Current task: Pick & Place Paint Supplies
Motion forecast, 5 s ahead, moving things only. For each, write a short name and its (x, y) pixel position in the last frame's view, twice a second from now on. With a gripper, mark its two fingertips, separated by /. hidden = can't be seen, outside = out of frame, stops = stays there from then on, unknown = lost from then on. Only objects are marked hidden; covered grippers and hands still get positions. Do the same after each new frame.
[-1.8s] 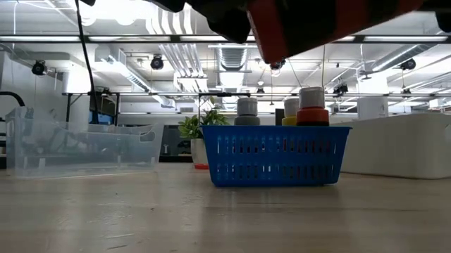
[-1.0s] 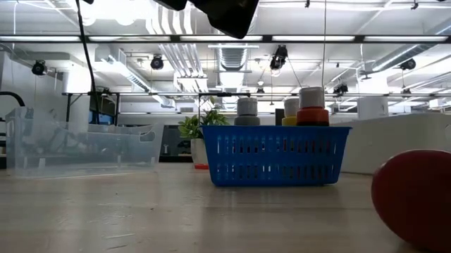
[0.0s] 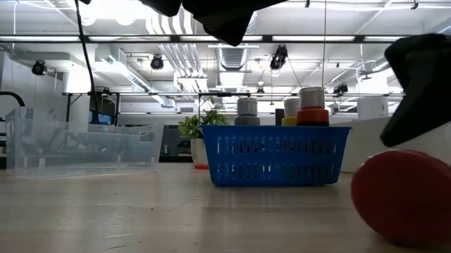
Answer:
red paint bottle: (417, 195) (402, 196) (402, 196) (400, 195) (393, 63) (356, 23) (340, 4) (328, 3) (319, 1) hidden hidden
robot's right gripper: outside/(391, 141) outside/(395, 160) outside/(367, 169) outside/(428, 200) outside/(426, 125) (412, 32)/(372, 43) (372, 16)/(345, 28) (353, 8)/(331, 20) outside/(303, 12) outside outside

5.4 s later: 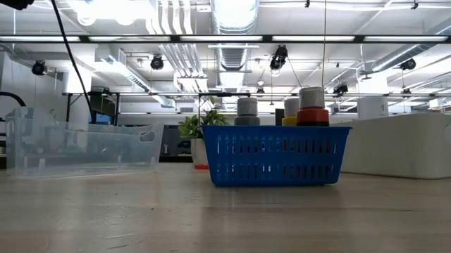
red paint bottle: hidden hidden hidden hidden hidden (257, 65) (262, 90) (268, 112) (270, 125) (270, 131) (271, 135)
robot's left gripper: outside outside outside outside outside (133, 2)/outside stops
robot's right gripper: outside outside outside outside outside (269, 28)/(264, 36) (273, 64)/(268, 68) (274, 75)/(268, 79) (278, 89)/(272, 93) (271, 76)/(261, 85) (222, 18)/(221, 19)

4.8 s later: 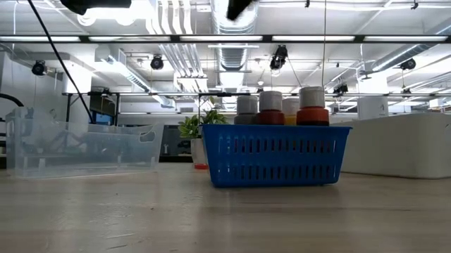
robot's left gripper: (132, 3)/outside (131, 4)/outside (131, 4)/outside (131, 4)/outside (129, 8)/(123, 1) (153, 37)/(150, 34) (162, 18)/(159, 12) (161, 20)/(156, 14) stops
robot's right gripper: (249, 13)/(242, 25) (209, 97)/(209, 97) (214, 142)/(214, 142) (205, 143)/(205, 143) (238, 35)/(238, 35) outside outside outside outside outside outside

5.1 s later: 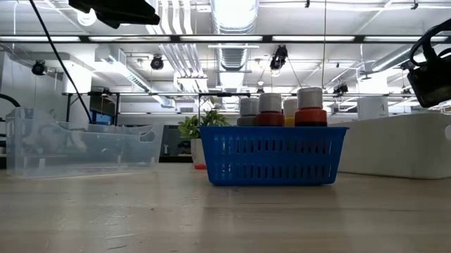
blue-handled paintbrush: hidden hidden hidden (193, 18) (144, 31) (104, 67) (113, 114) (102, 146) (96, 166) stops
robot's left gripper: (160, 20)/(155, 14) (159, 22)/(154, 15) (158, 26)/(152, 20) (142, 45)/(140, 45) (132, 41)/(133, 40) (117, 51)/(117, 50) (115, 53)/(114, 53) stops
robot's right gripper: outside outside outside (235, 11)/(235, 11) (145, 22)/(145, 22) (94, 55)/(94, 55) (114, 86)/(114, 86) (123, 99)/(127, 101) (177, 64)/(184, 71) (219, 74)/(229, 81) (211, 123)/(220, 126)

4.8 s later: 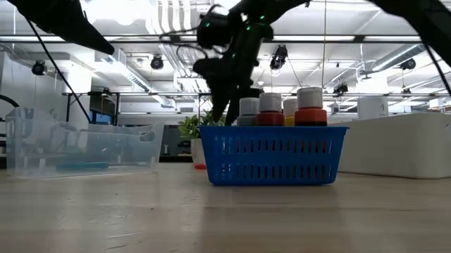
red-handled paintbrush: (214, 167) (214, 167) (214, 167) (214, 167) (214, 167) (214, 167) (214, 167) (211, 158) (196, 115) (167, 97) (134, 87)
robot's left gripper: (116, 52)/(115, 51) (115, 55)/(114, 55) (115, 55)/(114, 55) (115, 55)/(114, 54) (115, 55)/(114, 55) (115, 55)/(114, 54) (115, 55)/(114, 54) (115, 55)/(114, 54) (114, 58)/(112, 57) (112, 61)/(110, 60) (111, 61)/(109, 61)
robot's right gripper: (216, 115)/(227, 120) (204, 127)/(206, 128) (206, 146)/(206, 145) (201, 152)/(201, 150) (209, 162)/(210, 160) (209, 166)/(210, 165) (215, 173)/(215, 173) (209, 164)/(209, 164) (197, 118)/(197, 118) (132, 59)/(132, 59) (108, 51)/(108, 51)

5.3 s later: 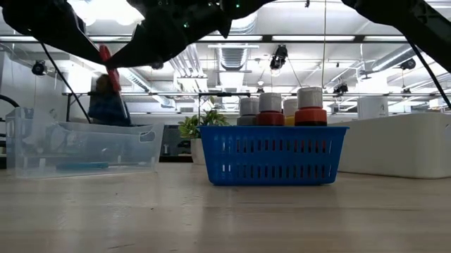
red-handled paintbrush: (115, 80) (121, 99) (125, 120) (123, 145) (122, 164) stops
robot's left gripper: (111, 62)/(109, 61) (112, 61)/(110, 61) (112, 60)/(110, 60) (110, 63)/(108, 63) (135, 52)/(139, 50) (175, 82)/(181, 78) (158, 137)/(167, 137) (155, 151)/(165, 152) (156, 166)/(162, 167) (148, 173)/(154, 173) (151, 166)/(151, 166)
robot's right gripper: (109, 61)/(109, 61) (111, 63)/(111, 63) (124, 75)/(125, 79) (147, 67)/(148, 78) (222, 17)/(224, 29) outside/(294, 5) outside/(315, 6) outside outside stops

